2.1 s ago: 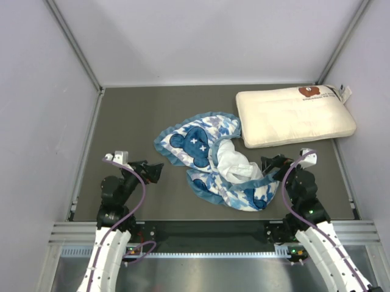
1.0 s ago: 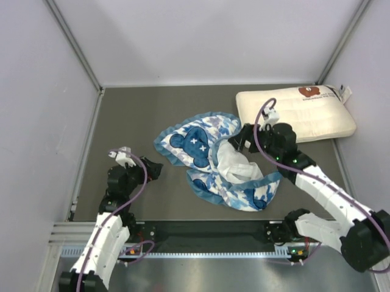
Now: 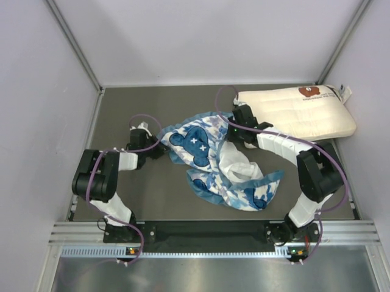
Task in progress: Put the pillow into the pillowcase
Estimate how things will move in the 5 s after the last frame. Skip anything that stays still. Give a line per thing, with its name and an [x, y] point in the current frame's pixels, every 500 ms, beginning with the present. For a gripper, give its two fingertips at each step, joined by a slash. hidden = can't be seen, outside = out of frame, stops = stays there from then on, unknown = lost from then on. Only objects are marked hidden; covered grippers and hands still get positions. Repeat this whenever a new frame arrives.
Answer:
blue and white pillowcase: [218, 161] [217, 157] [213, 153] [213, 153] [213, 153] [213, 153] [213, 151] [214, 148] [214, 147] [221, 146] [246, 140]
robot's left gripper: [170, 149]/[170, 149] [131, 129]/[131, 129] [156, 129]/[170, 122] [157, 140]/[169, 135] [166, 164]/[181, 163] [171, 178]/[187, 178] [193, 188]/[206, 198] [216, 187]/[225, 200] [215, 185]/[223, 195] [221, 189]/[221, 189] [234, 169]/[234, 169]
robot's right gripper: [225, 138]/[226, 138] [204, 102]/[204, 102] [201, 92]/[214, 92] [253, 139]/[270, 143] [266, 160]/[280, 167] [266, 167]/[273, 171] [275, 156]/[275, 156] [276, 150]/[276, 150] [276, 150]/[276, 150] [279, 145]/[279, 145] [313, 100]/[313, 100]

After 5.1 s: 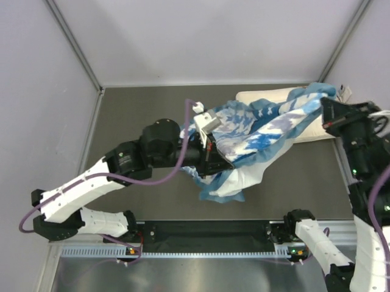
blue and white pillowcase: [250, 139] [274, 167] [251, 181] [234, 171] [233, 172] [233, 172] [230, 168] [241, 155] [275, 171] [295, 180] [230, 149]
robot's left gripper: [234, 165]/[234, 165] [280, 193]/[280, 193] [273, 166]/[273, 166] [208, 176]/[208, 176] [195, 187]/[195, 187] [195, 186]/[195, 186] [183, 164]/[183, 164] [192, 151]/[192, 151] [248, 157]/[248, 157] [254, 139]/[254, 139] [181, 107]/[181, 107]
robot's right gripper: [324, 96]/[324, 96] outside outside [269, 127]/[287, 135] [247, 154]/[263, 162] [237, 154]/[245, 158] [237, 127]/[237, 127] [288, 106]/[288, 106] [378, 121]/[378, 121] outside [251, 70]/[251, 70]

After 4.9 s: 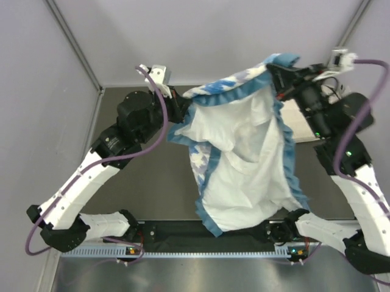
cream pillow with bear print: [294, 116] [294, 116] [294, 116] [294, 116] [294, 116] [295, 116] [285, 114] [245, 110] [225, 136] [220, 153] [227, 152]
blue and white pillowcase: [241, 146] [200, 159] [196, 160] [196, 164] stops
robot's left gripper: [191, 100]/[191, 100] [142, 127]/[142, 127] [117, 138]/[128, 129] [116, 138]/[128, 129] [124, 161]/[135, 152] [130, 156]/[130, 156] [108, 142]/[108, 142] [126, 134]/[140, 123] [140, 135]/[151, 123] [169, 154]/[182, 145] [200, 151]/[200, 151]
robot's right gripper: [270, 63]/[270, 63] [198, 91]/[198, 91] [167, 69]/[179, 70] [221, 95]/[237, 96] [259, 137]/[279, 142] [242, 133]/[263, 131] [257, 126]/[258, 126] [232, 102]/[232, 102] [216, 169]/[217, 169] [220, 185]/[220, 184] [225, 187]/[225, 186]

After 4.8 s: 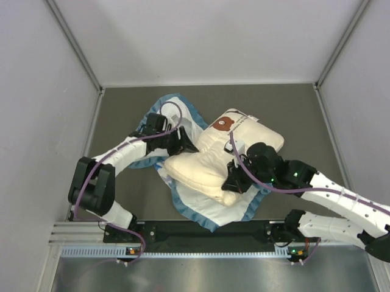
cream pillow with bear print: [223, 156] [234, 142] [164, 114] [146, 134] [141, 138] [140, 133] [141, 131] [145, 127] [144, 136] [143, 143] [144, 143]
robot's left gripper: [191, 157]/[199, 151] [211, 121]/[211, 121] [154, 107]/[154, 107] [145, 159]/[145, 159] [129, 150]/[129, 150] [126, 135]/[126, 135] [136, 139]/[136, 139] [148, 126]/[148, 126] [147, 141]/[147, 141] [145, 160]/[145, 160] [145, 162]/[145, 162]
robot's right gripper: [222, 186]/[223, 186] [225, 181]/[226, 181] [211, 132]/[211, 132] [189, 142]/[193, 140] [203, 151]/[214, 147] [199, 166]/[201, 164] [204, 157]/[204, 157] [199, 160]/[199, 160] [214, 153]/[215, 153] [200, 140]/[209, 137] [185, 136]/[195, 132]

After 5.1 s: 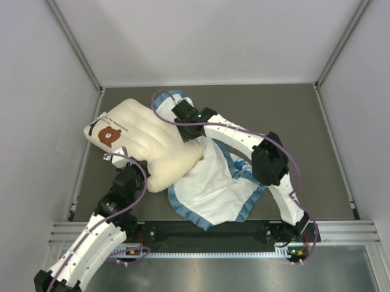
cream pillow with bear print: [144, 144] [144, 144] [148, 144] [157, 144] [159, 145] [160, 145] [160, 145] [159, 144] [161, 137] [165, 126] [165, 122]
blue and white pillowcase: [197, 165] [197, 165] [201, 165] [209, 165] [210, 164] stops
robot's left gripper: [145, 162]/[145, 162] [145, 162]/[145, 162] [148, 163]/[148, 163] [158, 171]/[166, 169] [160, 175]/[174, 169] [161, 175]/[172, 168] [160, 172]/[167, 168] [158, 171]/[169, 162] [166, 156]/[166, 156] [168, 130]/[168, 130] [170, 125]/[170, 125]
robot's right gripper: [187, 137]/[198, 133] [198, 138]/[205, 134] [206, 140]/[206, 140] [201, 130]/[202, 130] [205, 137]/[212, 134] [214, 137]/[223, 133] [223, 137]/[223, 137] [215, 137]/[215, 137] [210, 139]/[214, 138] [207, 174]/[216, 168] [179, 187]/[192, 177]

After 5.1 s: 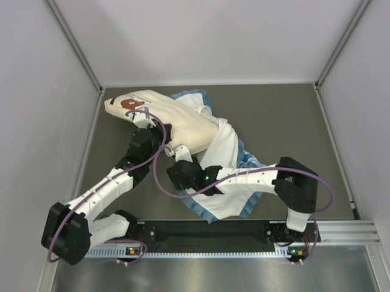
cream pillow with bear print: [165, 122] [164, 121] [164, 122] [167, 126] [169, 131] [167, 126] [167, 123] [168, 126] [174, 134] [176, 139] [173, 141]
blue and white pillowcase: [211, 161] [211, 161] [211, 161] [210, 161] [211, 162] [211, 161] [210, 161] [211, 163] [214, 167] [217, 166] [219, 168]
robot's left gripper: [170, 125]/[170, 125] [169, 125]/[169, 125] [172, 125]/[172, 125] [176, 134]/[176, 134] [180, 135]/[180, 135] [175, 129]/[175, 129] [174, 126]/[174, 126] [177, 127]/[177, 127] [192, 150]/[192, 150] [189, 162]/[189, 162] [186, 162]/[186, 162]
robot's right gripper: [176, 181]/[190, 173] [183, 175]/[192, 171] [185, 180]/[185, 180] [163, 222]/[163, 222] [172, 212]/[182, 196] [178, 198]/[192, 184] [185, 191]/[188, 188] [182, 205]/[182, 205] [186, 211]/[186, 211] [207, 193]/[212, 188] [220, 173]/[229, 171]

